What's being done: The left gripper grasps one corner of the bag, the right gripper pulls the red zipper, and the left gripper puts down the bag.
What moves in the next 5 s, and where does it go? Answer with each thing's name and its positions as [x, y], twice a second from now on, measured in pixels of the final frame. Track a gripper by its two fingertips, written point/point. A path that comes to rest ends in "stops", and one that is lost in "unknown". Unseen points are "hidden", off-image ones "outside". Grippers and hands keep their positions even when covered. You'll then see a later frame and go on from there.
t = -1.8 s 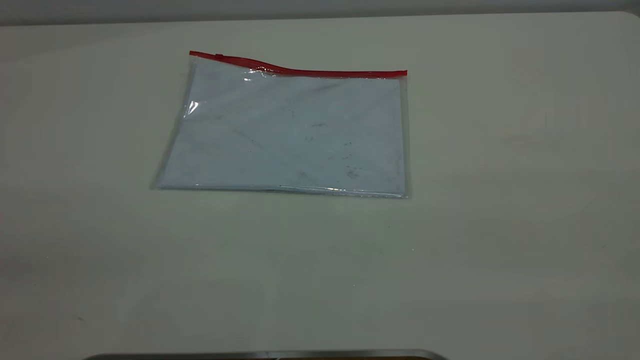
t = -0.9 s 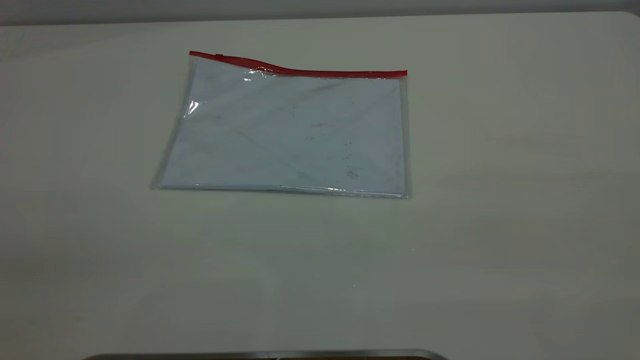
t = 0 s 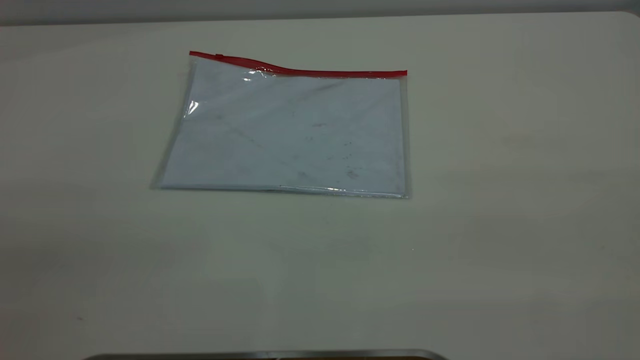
clear plastic bag with red zipper: [290, 130] [290, 130] [290, 130] [290, 130] [291, 130] [294, 128] [297, 126] [337, 148] [364, 160] [366, 157] [371, 162]
robot's left gripper: outside outside outside [35, 24]/[77, 26] [161, 55]/[186, 50] [190, 84]/[211, 79] [215, 82]/[219, 81] [264, 79]/[265, 79] [299, 85]/[300, 85] [307, 76]/[307, 77] [311, 78]/[311, 80]
robot's right gripper: outside outside outside outside outside outside outside outside [349, 14]/[362, 12] [340, 32]/[352, 29] [333, 30]/[344, 28]

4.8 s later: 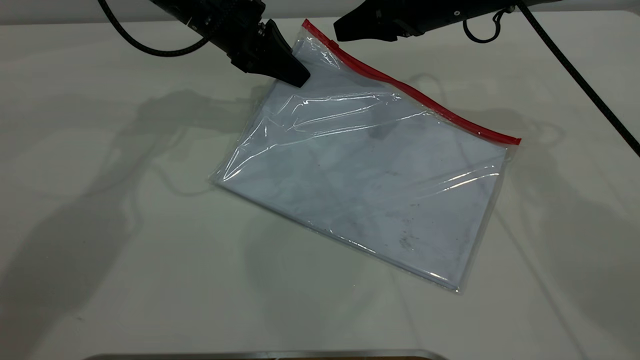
clear plastic bag with red zipper: [371, 163] [370, 161] [369, 158] [371, 160] [373, 162] [366, 160] [328, 146] [290, 131] [273, 117] [267, 103] [258, 85]
robot's left gripper: [311, 78]/[311, 80] [311, 78]/[311, 79] [311, 70]/[311, 72] [318, 72]/[318, 74] [318, 72]/[318, 74] [311, 72]/[311, 73] [292, 35]/[292, 37] [287, 11]/[287, 12] outside outside outside
robot's right gripper: [335, 31]/[347, 29] [332, 31]/[344, 29] [332, 34]/[343, 32] [329, 43]/[339, 41] [326, 42]/[327, 42] [324, 42]/[324, 42] [319, 27]/[320, 27] [320, 25]/[321, 24] [323, 32]/[324, 32] [324, 44]/[325, 44] [361, 110]/[362, 109]

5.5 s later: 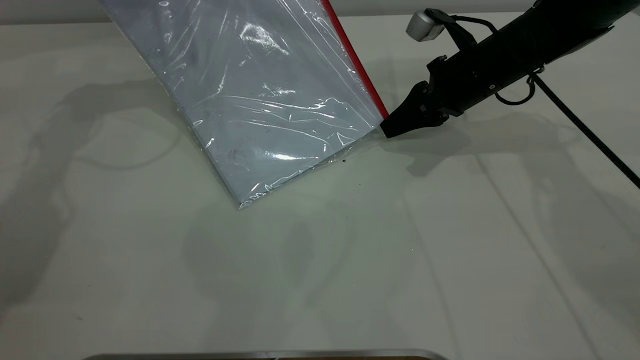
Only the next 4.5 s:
clear plastic bag with red zipper: [249, 60] [249, 79] [281, 135] [298, 163] stops
robot's left gripper: outside outside [287, 9]/[290, 8] outside outside outside outside outside outside outside
robot's right gripper: [384, 132]/[385, 131] [376, 52]/[388, 46] outside outside outside outside outside outside outside outside

